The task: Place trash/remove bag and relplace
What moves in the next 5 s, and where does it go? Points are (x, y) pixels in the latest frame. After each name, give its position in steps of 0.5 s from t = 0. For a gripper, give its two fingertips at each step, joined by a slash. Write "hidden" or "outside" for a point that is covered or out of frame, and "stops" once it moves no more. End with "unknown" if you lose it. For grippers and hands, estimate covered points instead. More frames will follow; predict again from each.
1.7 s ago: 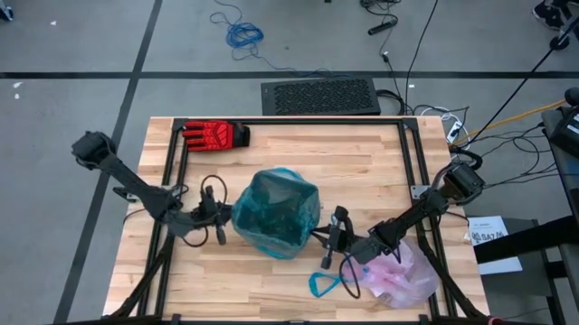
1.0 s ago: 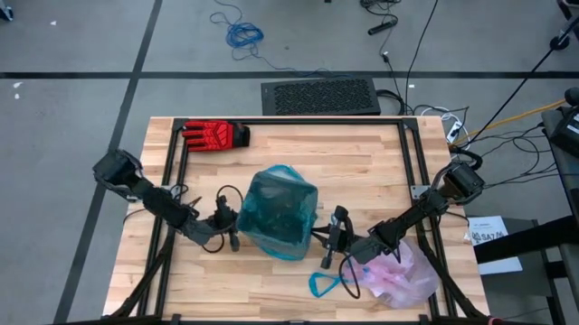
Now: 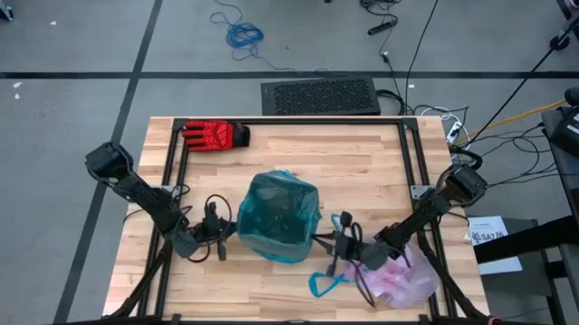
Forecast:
robot's left gripper: (244, 226)/(244, 226) (244, 224)/(244, 224) (238, 244)/(238, 244) (232, 255)/(232, 255) (232, 252)/(232, 252) (223, 235)/(223, 235) (222, 225)/(222, 225) stops
robot's right gripper: (310, 236)/(310, 236) (304, 231)/(304, 231) (306, 230)/(306, 230) (308, 232)/(308, 232) (310, 236)/(310, 236) (299, 223)/(299, 223) (258, 210)/(258, 210) (266, 207)/(266, 207) (273, 215)/(273, 215) (275, 223)/(275, 223) (276, 222)/(276, 222)

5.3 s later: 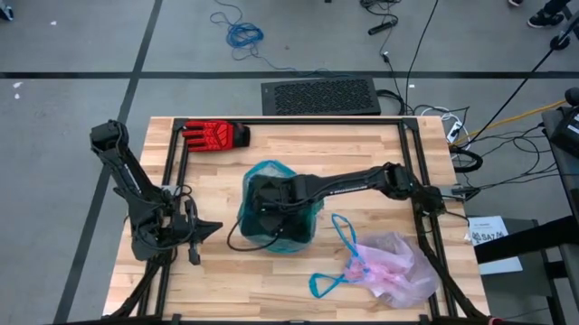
small bin lined with teal trash bag: (280, 207) (281, 209) (281, 209) (281, 209) (275, 207) (268, 205) (270, 199) (276, 195) (281, 193) (287, 192) (287, 192)
robot's right gripper: (275, 219)/(275, 219) (275, 215)/(275, 215) (281, 207)/(281, 207) (290, 202)/(290, 202) (278, 201)/(278, 201) (263, 198)/(263, 198) (258, 203)/(258, 203) (278, 208)/(278, 208) (280, 206)/(280, 206) (287, 210)/(287, 210) (283, 205)/(283, 205)

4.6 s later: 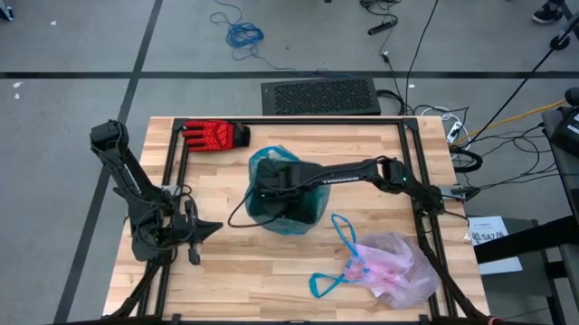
robot's left gripper: (223, 226)/(223, 226) (223, 226)/(223, 226) (226, 219)/(226, 219) (235, 195)/(235, 195) (245, 176)/(245, 176) (236, 165)/(236, 165) (229, 170)/(229, 170) (216, 158)/(216, 158) (247, 144)/(247, 144) (279, 142)/(279, 142) (278, 143)/(278, 143)
robot's right gripper: (285, 209)/(285, 209) (282, 204)/(282, 204) (285, 197)/(285, 197) (306, 198)/(306, 198) (341, 185)/(341, 185) (368, 176)/(368, 176) stops

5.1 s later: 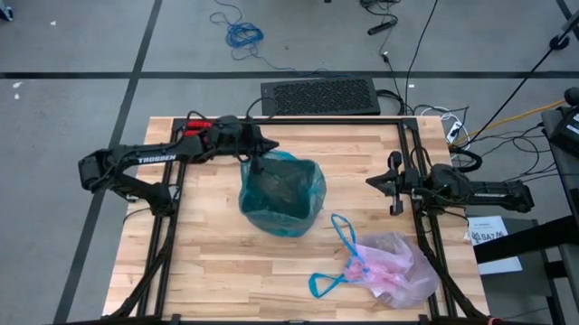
robot's left gripper: (278, 144)/(278, 144) (276, 143)/(276, 143) (259, 152)/(259, 152) (261, 164)/(261, 164) (261, 172)/(261, 172) (234, 157)/(234, 157) (241, 182)/(241, 182) (249, 190)/(249, 190) (259, 193)/(259, 193) (264, 193)/(264, 193) (268, 192)/(268, 192)
robot's right gripper: (365, 180)/(365, 180) (364, 181)/(364, 181) (364, 181)/(364, 181) (364, 181)/(364, 181) (364, 182)/(364, 182) (363, 181)/(363, 181) (348, 188)/(348, 188) (320, 196)/(320, 196) (313, 195)/(313, 195) (313, 198)/(313, 198) (320, 197)/(320, 197)

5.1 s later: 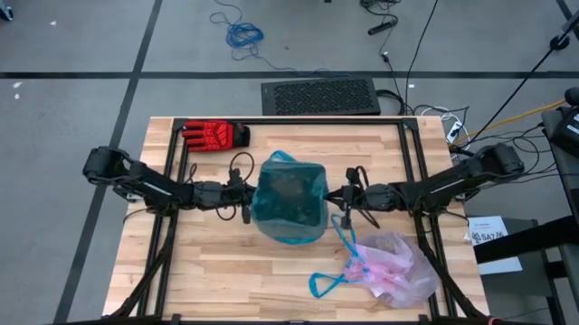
robot's left gripper: (268, 192)/(268, 192) (267, 193)/(267, 193) (264, 192)/(264, 192) (250, 179)/(250, 179) (243, 163)/(243, 163) (231, 170)/(231, 170) stops
robot's right gripper: (321, 196)/(321, 196) (332, 194)/(332, 194) (340, 195)/(340, 195) (354, 195)/(354, 195) (362, 187)/(362, 187) stops

